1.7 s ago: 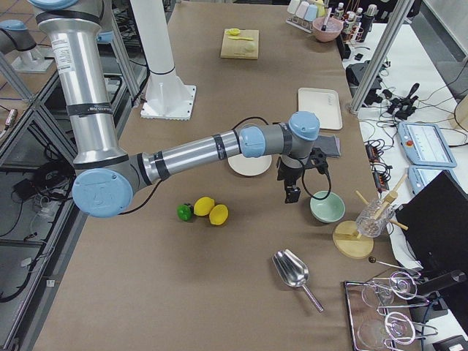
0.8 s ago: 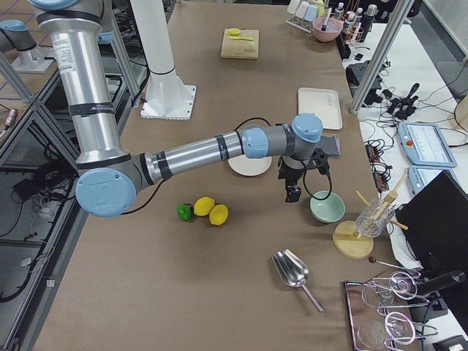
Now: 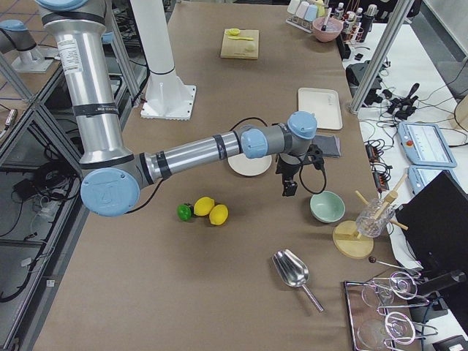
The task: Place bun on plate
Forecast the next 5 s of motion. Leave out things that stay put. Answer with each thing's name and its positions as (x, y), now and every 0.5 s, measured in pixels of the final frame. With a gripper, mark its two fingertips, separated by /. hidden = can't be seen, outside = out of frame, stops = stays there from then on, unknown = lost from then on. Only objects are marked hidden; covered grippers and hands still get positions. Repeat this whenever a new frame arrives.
round cream plate: (249, 160) (249, 160) (249, 160) (249, 160) (249, 160) (249, 160) (248, 160) (245, 159) (246, 132) (246, 103) (246, 100)
robot's left gripper: outside outside outside outside outside outside outside outside outside (264, 14)/(265, 20) (258, 30)/(259, 37)
robot's right gripper: (278, 174)/(285, 194) (275, 171)/(284, 190) (274, 172)/(282, 191) (274, 167)/(281, 186) (263, 167)/(269, 180) (255, 165)/(262, 181) (250, 168)/(256, 181) (252, 174)/(253, 175) (256, 143)/(256, 144) (248, 114)/(248, 115) (247, 110)/(247, 111)

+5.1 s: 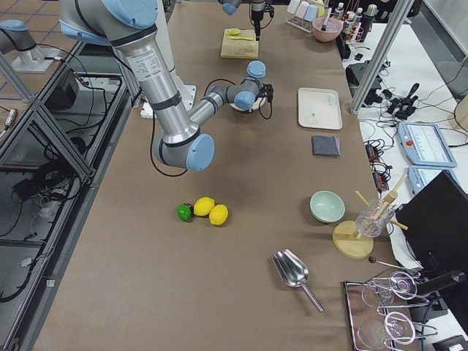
small pale bun: (249, 47) (249, 47) (249, 47) (249, 47) (249, 47) (249, 50) (249, 64) (248, 79) (248, 87) (247, 96) (247, 99)
robot's left gripper: (257, 32)/(258, 39) (255, 40)/(256, 48) (254, 41)/(255, 49) (251, 43)/(251, 50) (249, 45)/(250, 49) (249, 45)/(249, 48) (249, 57)/(250, 60) (246, 78)/(248, 81) (250, 90)/(251, 94) (247, 95)/(248, 99) (247, 96)/(248, 101)
robot's right gripper: (247, 111)/(247, 111) (247, 112)/(247, 113) (247, 111)/(247, 112) (247, 107)/(247, 113) (248, 100)/(248, 115) (250, 99)/(250, 114) (269, 108)/(269, 125) (277, 147)/(279, 167) (268, 177)/(271, 198) (263, 186)/(266, 208) (262, 187)/(265, 208)

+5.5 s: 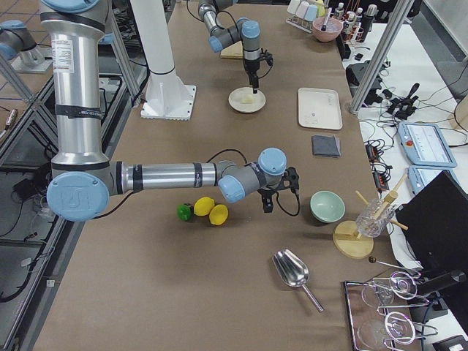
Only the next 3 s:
robot's left gripper: (252, 84)/(255, 93) (272, 47)/(274, 55) (283, 11)/(281, 19) outside/(277, 1) outside/(275, 2) stops
robot's right gripper: (262, 186)/(266, 207) (274, 176)/(277, 198) (274, 180)/(279, 203) (273, 188)/(278, 211) (276, 204)/(282, 227) (275, 211)/(282, 235) (272, 214)/(278, 238)

